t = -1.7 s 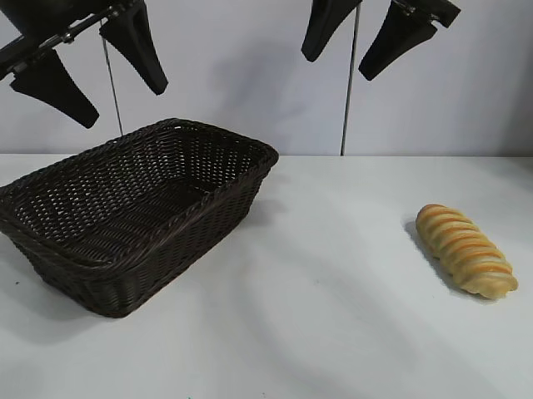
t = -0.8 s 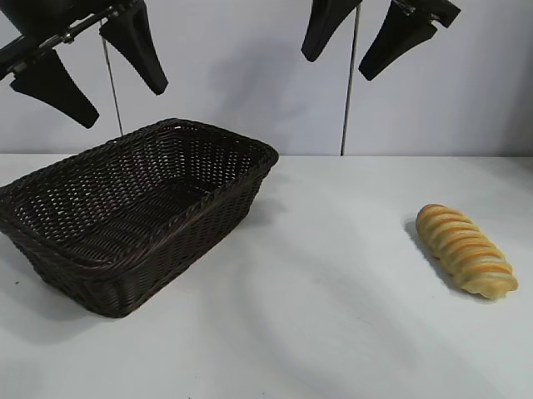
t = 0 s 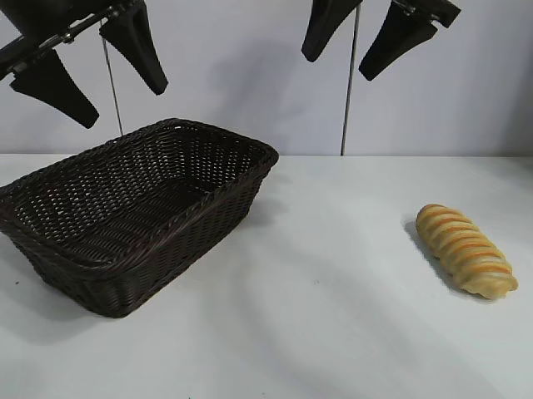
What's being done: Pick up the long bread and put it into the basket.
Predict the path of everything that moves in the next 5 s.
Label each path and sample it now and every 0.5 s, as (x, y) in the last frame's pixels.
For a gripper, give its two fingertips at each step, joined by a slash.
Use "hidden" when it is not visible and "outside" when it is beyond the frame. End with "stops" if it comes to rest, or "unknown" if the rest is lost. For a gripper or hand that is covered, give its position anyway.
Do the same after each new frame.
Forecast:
left gripper: (92, 123)/(162, 90) (94, 121)/(163, 88) (83, 127)/(155, 92) (52, 142)/(132, 104) (25, 156)/(112, 116) (19, 157)/(108, 117) (4, 186)/(91, 145) (0, 226)/(82, 178) (0, 250)/(80, 194) (1, 242)/(81, 185) (16, 250)/(81, 202)

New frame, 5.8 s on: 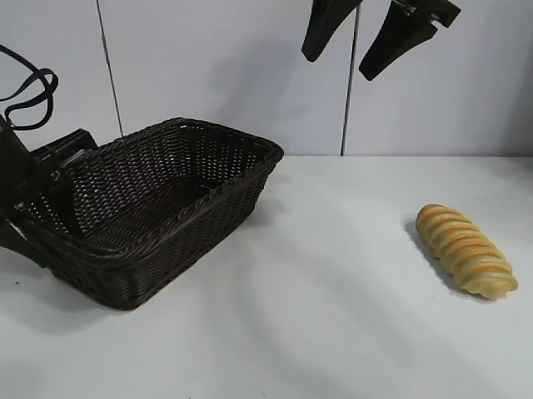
dark wicker basket: (147, 210) (165, 209) (181, 191) (195, 182) (205, 197) (214, 214) (211, 238) (210, 245) stops
left gripper: (46, 266)/(80, 237) (56, 254)/(73, 236) (61, 226)/(75, 214) (67, 205)/(83, 198) (79, 201)/(96, 197) (90, 200)/(109, 199) (93, 220)/(111, 220) (83, 225)/(119, 223) (74, 199)/(119, 193) (67, 164)/(115, 154) (61, 129)/(111, 114)

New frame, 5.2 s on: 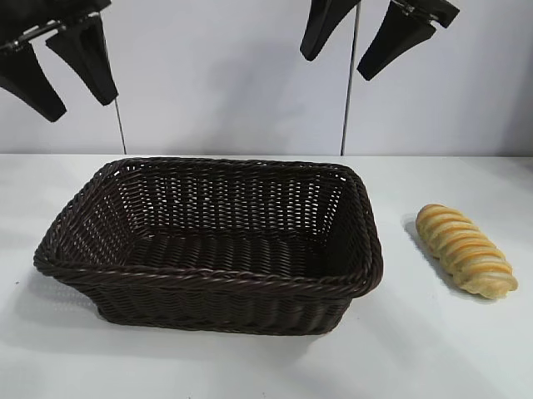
long ridged bread: (466, 251) (466, 251) (466, 251) (466, 251) (466, 251) (466, 251) (466, 251) (466, 251) (466, 245) (467, 237) (468, 230)
left gripper: (58, 118)/(110, 101) (61, 104)/(117, 80) (72, 101)/(127, 72) (78, 97)/(132, 67) stops
right gripper: (306, 57)/(364, 76) (306, 57)/(364, 76) (306, 57)/(364, 76) (325, 67)/(383, 79) (374, 80)/(434, 77) (419, 77)/(483, 76) (437, 122)/(502, 121) (446, 181)/(512, 176) (448, 202)/(504, 193) (450, 218)/(493, 204) (451, 234)/(483, 216)

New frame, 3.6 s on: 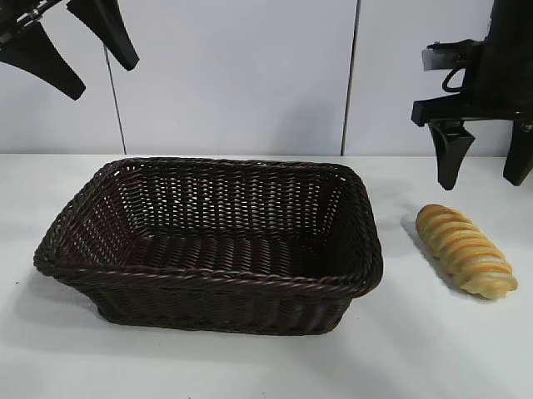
long ridged bread: (466, 251) (466, 244) (467, 236) (468, 229) (454, 173) (439, 115) (352, 125) (304, 159) (273, 198) (241, 238) (242, 238)
right gripper: (447, 188)/(513, 183) (449, 204)/(503, 194) (450, 220)/(492, 206) (451, 235)/(482, 217) (436, 181)/(468, 164) (420, 124)/(454, 109) (334, 135)/(368, 117) (284, 160)/(325, 140) (251, 186)/(300, 168) (217, 212)/(274, 195) (228, 169)/(289, 156)

